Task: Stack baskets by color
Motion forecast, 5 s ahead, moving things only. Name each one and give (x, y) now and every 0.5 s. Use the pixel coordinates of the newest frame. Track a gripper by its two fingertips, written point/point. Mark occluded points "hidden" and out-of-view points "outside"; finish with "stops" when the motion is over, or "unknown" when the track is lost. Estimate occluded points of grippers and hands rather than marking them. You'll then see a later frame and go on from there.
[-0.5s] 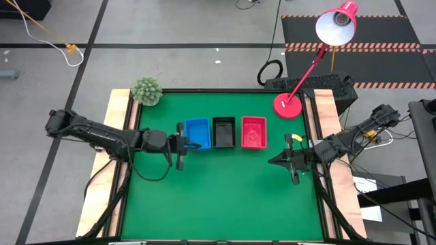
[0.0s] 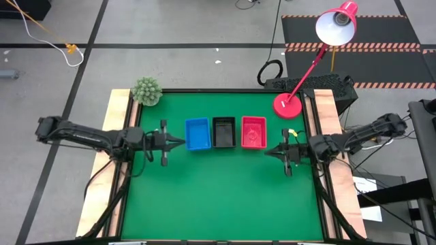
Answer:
robot's left gripper: (187, 142)/(187, 142) (182, 142)/(182, 142) (181, 144)/(181, 145) (181, 147)/(181, 147) (179, 146)/(179, 146) (177, 144)/(177, 144) (177, 142)/(177, 143) (177, 142)/(177, 142) (177, 142)/(177, 142) (177, 141)/(177, 141) (174, 143)/(174, 143)
robot's right gripper: (265, 153)/(265, 153) (265, 149)/(265, 149) (266, 144)/(266, 144) (270, 143)/(270, 143) (271, 143)/(271, 143) (274, 143)/(274, 143) (274, 144)/(274, 144) (274, 142)/(274, 142) (273, 146)/(273, 146) stops

